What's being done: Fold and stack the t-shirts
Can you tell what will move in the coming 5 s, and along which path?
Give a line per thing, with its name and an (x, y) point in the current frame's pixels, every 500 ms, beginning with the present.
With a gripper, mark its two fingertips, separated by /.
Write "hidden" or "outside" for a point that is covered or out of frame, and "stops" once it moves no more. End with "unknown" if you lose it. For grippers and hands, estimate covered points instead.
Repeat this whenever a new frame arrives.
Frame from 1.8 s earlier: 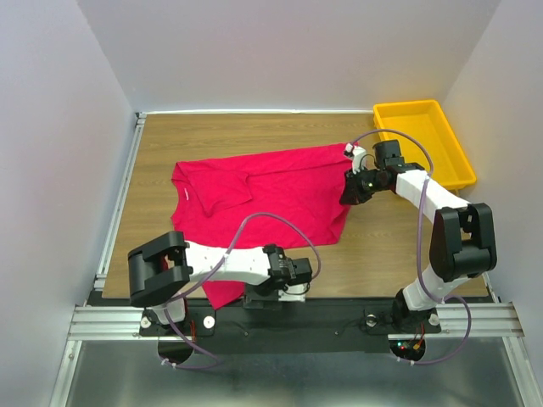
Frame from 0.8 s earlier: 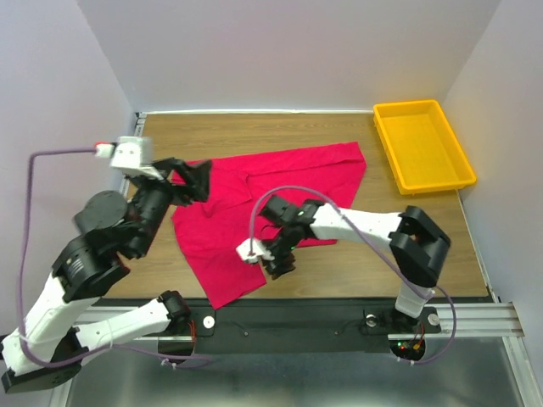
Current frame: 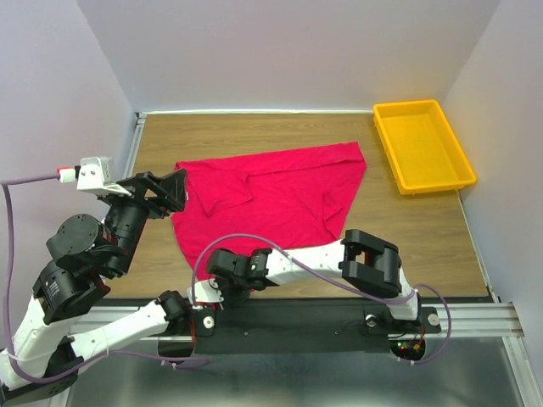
left gripper: (186, 170)/(183, 209) (190, 177)/(186, 217) (198, 188)/(206, 225) (217, 207)/(233, 247) (232, 230)/(236, 274) (233, 232)/(234, 272) (236, 233)/(235, 266) (237, 239)/(235, 263) (238, 245)/(236, 259) (238, 249)/(237, 256) (238, 250)/(237, 256)
right gripper: (224, 304)/(241, 301) (230, 282)/(236, 282) (239, 258)/(244, 259) (248, 244)/(252, 245) (248, 238)/(252, 239) (246, 239)/(250, 239) (251, 234)/(261, 233) (260, 224)/(279, 222) (291, 213)/(313, 216) (337, 206)/(355, 217) (337, 214)/(350, 218)

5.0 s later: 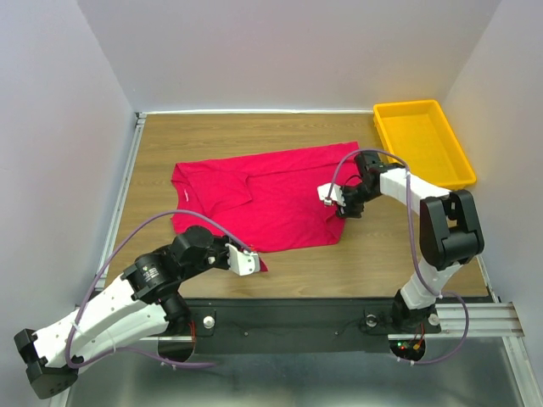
red t-shirt: (264, 201) (264, 201) (264, 201) (264, 201) (266, 201) (268, 200) (271, 200) (271, 198) (272, 196) stops
left gripper: (238, 250)/(237, 256) (238, 250)/(237, 256) (238, 250)/(237, 256) (232, 246)/(232, 252) (229, 244)/(230, 249) (226, 241)/(227, 246) (222, 239)/(225, 243) (213, 232)/(216, 235) (207, 227)/(210, 229) (204, 222)/(208, 223) (204, 215)/(207, 216)
right gripper: (337, 215)/(350, 218) (336, 212)/(344, 215) (336, 209)/(340, 212) (337, 198)/(340, 200) (349, 202)/(353, 204) (362, 205)/(366, 207) (374, 209)/(378, 211) (373, 206)/(377, 208) (372, 205)/(376, 206) stops

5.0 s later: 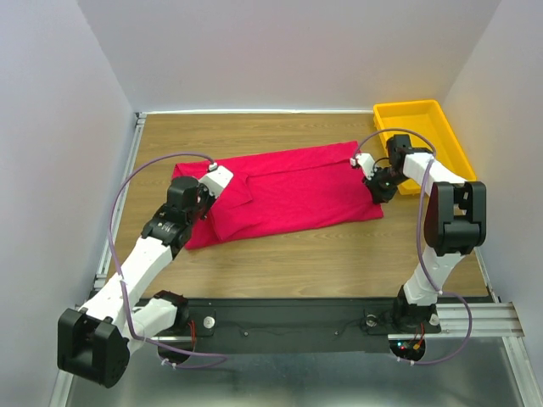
left gripper: (204, 216)/(207, 217) (203, 204)/(207, 205) (206, 194)/(209, 195) (208, 189)/(211, 190) (208, 187)/(212, 188) (209, 185)/(212, 186) (209, 183)/(212, 184) (209, 181)/(212, 182) stops
right gripper: (373, 202)/(378, 203) (374, 199)/(378, 201) (374, 196)/(378, 198) (374, 196)/(378, 197) (374, 195)/(378, 196) (374, 193)/(378, 195) (372, 191)/(376, 192) stops

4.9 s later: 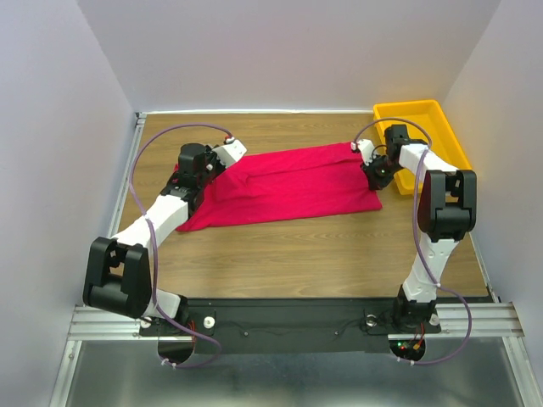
left gripper: (211, 178)/(215, 179) (212, 178)/(216, 179) (215, 177)/(218, 178) (216, 177)/(219, 178) (215, 177)/(219, 178) (215, 177)/(220, 178) (211, 171)/(220, 172) (185, 148)/(200, 161) (158, 140)/(177, 172) (165, 163)/(185, 195) (165, 166)/(186, 198)
right gripper: (370, 189)/(374, 190) (370, 189)/(374, 190) (370, 189)/(374, 190) (365, 181)/(374, 183) (320, 175)/(336, 175) (261, 185)/(282, 180) (261, 185)/(282, 180) (242, 190)/(262, 191) (211, 194)/(232, 206) (209, 193)/(231, 205) (217, 192)/(232, 201)

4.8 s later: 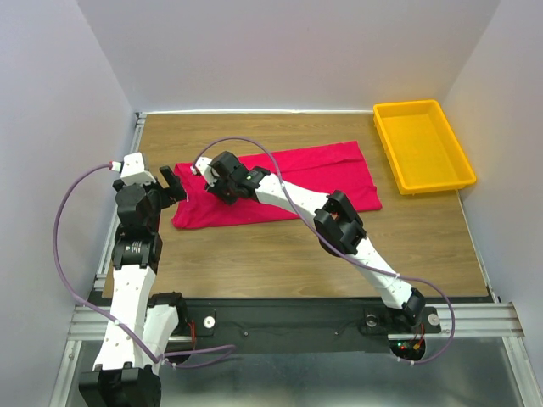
red t-shirt: (277, 186) (277, 186) (277, 185) (277, 185) (277, 185) (276, 184) (276, 182) (274, 180) (268, 174) stops
left gripper: (165, 166)/(186, 198) (165, 166)/(186, 198) (165, 166)/(186, 198) (169, 166)/(190, 197) (177, 162)/(198, 188) (175, 138)/(189, 163) (177, 147)/(186, 157) (179, 148)/(184, 149) (174, 111)/(184, 129) (151, 109)/(174, 137) (149, 143)/(177, 172)
right gripper: (210, 192)/(231, 203) (227, 192)/(233, 197) (248, 174)/(252, 177) (241, 163)/(259, 179) (286, 174)/(306, 185) (313, 183)/(332, 191) (316, 181)/(335, 190) (321, 183)/(340, 192) (331, 202)/(350, 211) (336, 215)/(360, 226) (343, 216)/(359, 223)

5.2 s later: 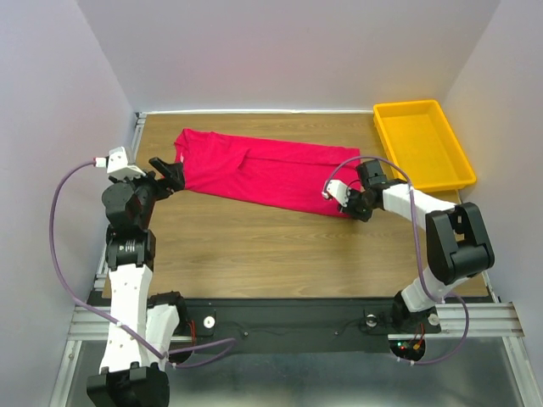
red t-shirt: (266, 172) (277, 184) (290, 198) (290, 198) (290, 198) (290, 198) (290, 198) (290, 198) (289, 197) (284, 194) (277, 191)
left gripper: (155, 159)/(183, 187) (166, 175)/(196, 201) (187, 187)/(217, 206) (174, 173)/(198, 195) (169, 170)/(190, 190) (166, 168)/(184, 185) (165, 166)/(184, 184) (171, 171)/(186, 185) (180, 180)/(183, 184) (173, 157)/(178, 165) (159, 120)/(174, 142)
right gripper: (347, 215)/(357, 219) (351, 228)/(361, 233) (347, 218)/(373, 231) (334, 204)/(355, 213) (333, 203)/(352, 212) (333, 205)/(352, 214) (333, 206)/(352, 215) (333, 207)/(352, 215) (333, 207)/(352, 215) (335, 205)/(353, 212) (338, 198)/(352, 206)

